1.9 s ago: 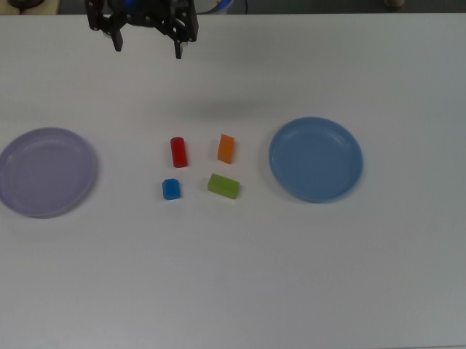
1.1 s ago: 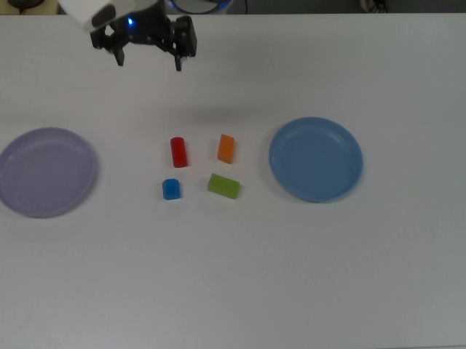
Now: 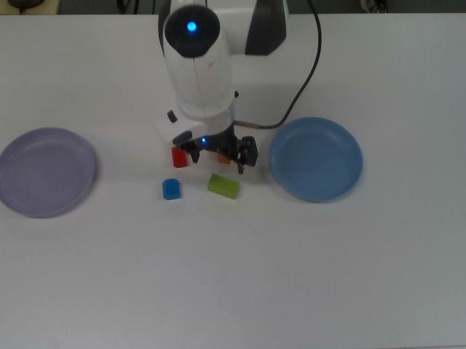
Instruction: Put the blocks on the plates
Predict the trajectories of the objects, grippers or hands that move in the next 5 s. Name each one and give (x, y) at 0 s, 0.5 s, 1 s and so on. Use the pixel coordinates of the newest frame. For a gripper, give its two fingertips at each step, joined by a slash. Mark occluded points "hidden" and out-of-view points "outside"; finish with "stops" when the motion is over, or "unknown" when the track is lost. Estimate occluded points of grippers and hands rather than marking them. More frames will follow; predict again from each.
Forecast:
green rectangular block: (224, 186) (224, 186) (224, 187) (234, 181) (272, 157) (307, 154) (297, 161) stops
gripper: (199, 160)/(240, 170) (198, 176)/(238, 188) (212, 183)/(242, 191) (214, 184)/(241, 191) (255, 155)/(285, 159) (294, 153)/(321, 151) (281, 159)/(318, 156) (224, 156)/(267, 159) (203, 127)/(241, 133) (206, 137)/(241, 143) (216, 145)/(236, 149)

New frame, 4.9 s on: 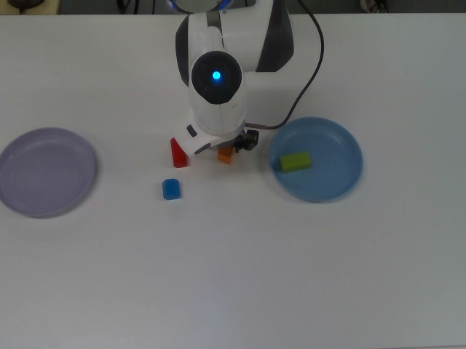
green rectangular block: (295, 162) (295, 162) (295, 162) (299, 169) stops
orange block: (226, 148) (226, 149) (282, 130) (292, 150) stops
blue cube: (171, 189) (171, 189) (171, 189) (171, 189) (171, 189) (171, 189) (171, 189) (171, 189) (167, 189) (116, 188) (61, 175)
gripper: (211, 144)/(238, 149) (220, 146)/(234, 149) (270, 127)/(286, 127) (282, 148)/(297, 147) (272, 148)/(304, 146) (166, 153)/(211, 161) (141, 193)/(183, 201) (146, 193)/(188, 190) (155, 192)/(177, 191) (109, 189)/(127, 191) (27, 168)/(45, 169)

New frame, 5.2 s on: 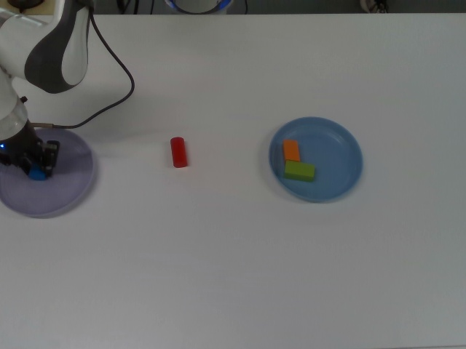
red cylinder: (178, 152) (178, 152) (178, 152) (178, 152) (179, 152) (180, 152) (147, 150) (84, 149) (62, 162) (71, 177) (69, 177)
gripper: (31, 171)/(48, 171) (32, 175)/(61, 176) (76, 140)/(118, 137) (133, 138)/(174, 130) (159, 146)/(194, 138) (174, 151)/(190, 148) (154, 150)/(168, 148) (69, 137)/(85, 137) (56, 158)/(71, 160) (40, 155)/(79, 161) (90, 117)/(132, 135)

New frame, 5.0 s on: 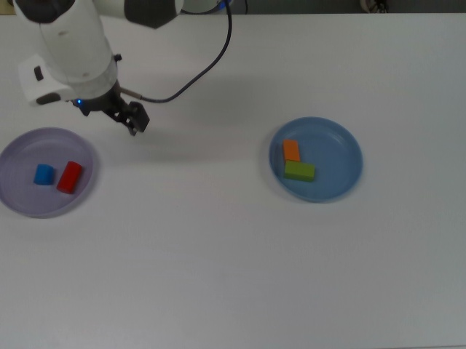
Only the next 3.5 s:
gripper: (91, 114)/(133, 132) (114, 72)/(163, 88) (147, 29)/(202, 36) (144, 25)/(200, 30) (132, 18)/(189, 25) (127, 17)/(184, 24) stops

